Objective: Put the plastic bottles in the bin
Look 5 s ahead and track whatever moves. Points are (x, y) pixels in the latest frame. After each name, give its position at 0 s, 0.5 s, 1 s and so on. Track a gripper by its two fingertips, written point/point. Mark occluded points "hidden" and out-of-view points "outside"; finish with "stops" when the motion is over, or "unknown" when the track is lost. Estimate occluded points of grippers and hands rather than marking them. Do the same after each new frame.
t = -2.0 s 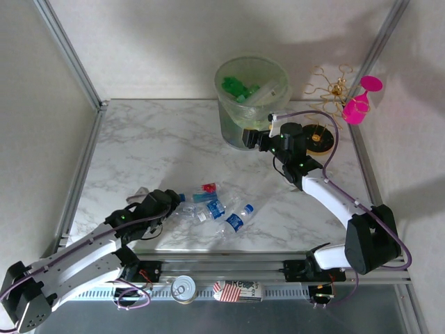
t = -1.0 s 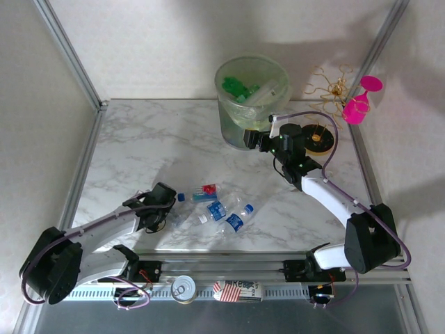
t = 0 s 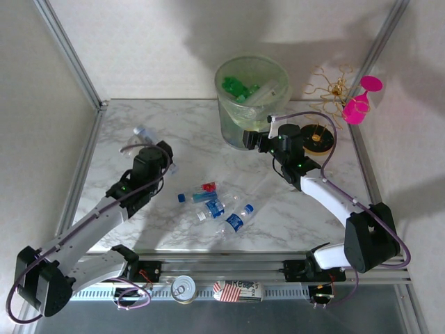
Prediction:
clear bluish plastic bottle: (155, 150) (190, 108) (229, 80) (250, 73) (258, 74) stops
robot's left gripper: (154, 151)/(162, 144) (188, 108)/(198, 106) (229, 74)/(239, 75) (248, 76)/(258, 78) (243, 76)/(264, 78) (218, 66)/(241, 65) (175, 116)/(199, 110) (163, 163)/(185, 156) (169, 164)/(189, 156) (167, 167)/(188, 159) (168, 168)/(188, 159)
robot's right gripper: (247, 131)/(270, 129) (244, 133)/(266, 131) (248, 141)/(270, 140) (249, 142)/(272, 141) (249, 143)/(271, 142) (245, 148)/(267, 146) (235, 164)/(257, 161) (237, 194)/(260, 196) (231, 218)/(253, 223) (227, 219)/(248, 224) (233, 215)/(249, 217)

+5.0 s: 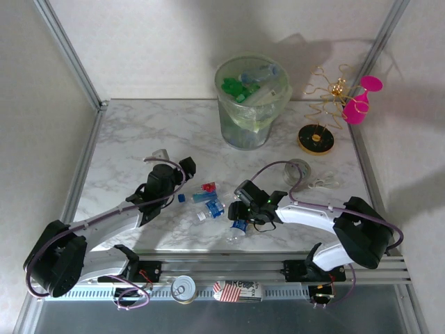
blue-label bottle with blue cap: (240, 223) (242, 201) (243, 178) (246, 149) (251, 98) (250, 74) (244, 81) (239, 89) stops
robot's left gripper: (168, 168)/(188, 159) (168, 168)/(188, 159) (168, 166)/(188, 157) (168, 161)/(188, 152) (169, 161)/(189, 152) (168, 163)/(189, 153) (168, 163)/(189, 155) (171, 169)/(192, 162) (185, 183)/(208, 184) (191, 187)/(214, 192) (187, 188)/(210, 192)
robot's right gripper: (233, 215)/(249, 217) (233, 214)/(246, 216) (243, 189)/(254, 192) (244, 135)/(255, 137) (253, 84)/(263, 86) (250, 60)/(261, 63) (241, 60)/(261, 64) (249, 68)/(270, 70) (250, 128)/(270, 128) (251, 137)/(271, 139) (250, 138)/(270, 139)

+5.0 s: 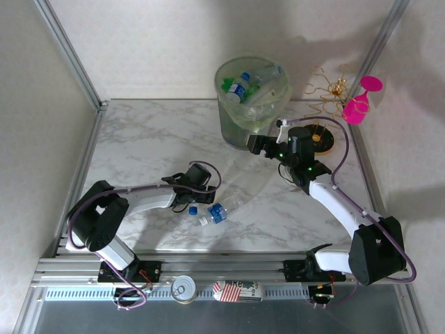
square bottle with red flower label: (197, 193) (196, 182) (196, 170) (201, 137) (231, 98) (253, 81) (254, 82) (252, 85) stops
blue-label bottle with white cap: (221, 210) (220, 209) (219, 207) (220, 208) (220, 209) (219, 208) (218, 207) (219, 207) (219, 208) (217, 206) (211, 196)
robot's left gripper: (187, 188)/(209, 192) (188, 186)/(201, 188) (190, 170)/(202, 169) (195, 130)/(206, 128) (231, 90)/(243, 90) (256, 71)/(268, 72) (248, 72)/(269, 73) (240, 77)/(265, 78) (194, 104)/(219, 102) (159, 144)/(182, 135) (148, 153)/(169, 142)
robot's right gripper: (250, 138)/(270, 139) (250, 138)/(270, 140) (251, 139)/(271, 141) (253, 145)/(274, 146) (255, 152)/(276, 153) (257, 152)/(278, 154) (259, 155)/(280, 156) (256, 157)/(277, 159) (229, 189)/(249, 188) (217, 214)/(238, 216) (207, 200)/(228, 202)

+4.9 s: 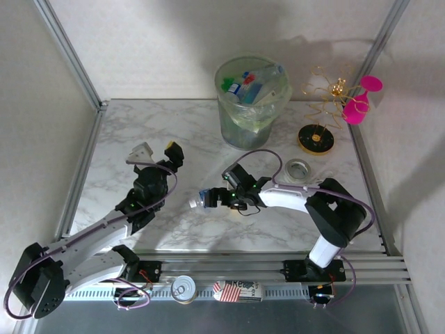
blue-label bottle with white cap: (212, 198) (205, 184) (202, 175) (201, 176) (208, 176) (219, 181) (224, 183) (227, 185) (229, 171) (228, 147) (227, 105)
robot's left gripper: (149, 153)/(171, 142) (145, 154)/(167, 142) (138, 154)/(159, 141) (132, 155)/(152, 141) (130, 157)/(150, 142) (134, 157)/(154, 143) (137, 157)/(156, 143) (138, 157)/(158, 144) (137, 156)/(156, 143) (135, 156)/(154, 142) (132, 161)/(151, 147)
robot's right gripper: (208, 203)/(228, 205) (203, 187)/(225, 187) (189, 167)/(208, 155) (184, 163)/(198, 147) (194, 178)/(206, 163) (207, 186)/(221, 170) (211, 181)/(227, 166) (213, 189)/(224, 168) (219, 196)/(226, 177) (217, 185)/(223, 174) (213, 102)/(225, 92)

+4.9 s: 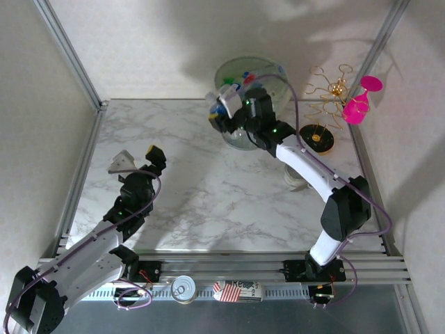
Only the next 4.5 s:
blue-label bottle with white cap: (225, 115) (235, 64) (229, 70) (232, 70) stops
robot's left gripper: (132, 161)/(151, 146) (132, 162)/(150, 148) (134, 165)/(153, 151) (136, 165)/(154, 151) (135, 165)/(154, 151) (125, 165)/(146, 150) (121, 165)/(145, 153) (126, 164)/(149, 156) (113, 170)/(137, 161) (117, 166)/(140, 157)
robot's right gripper: (211, 116)/(222, 106) (222, 58)/(237, 54) (219, 63)/(233, 61) (219, 61)/(241, 59) (225, 59)/(249, 57) (244, 103)/(270, 96) (273, 156)/(298, 152) (297, 157)/(321, 159) stops

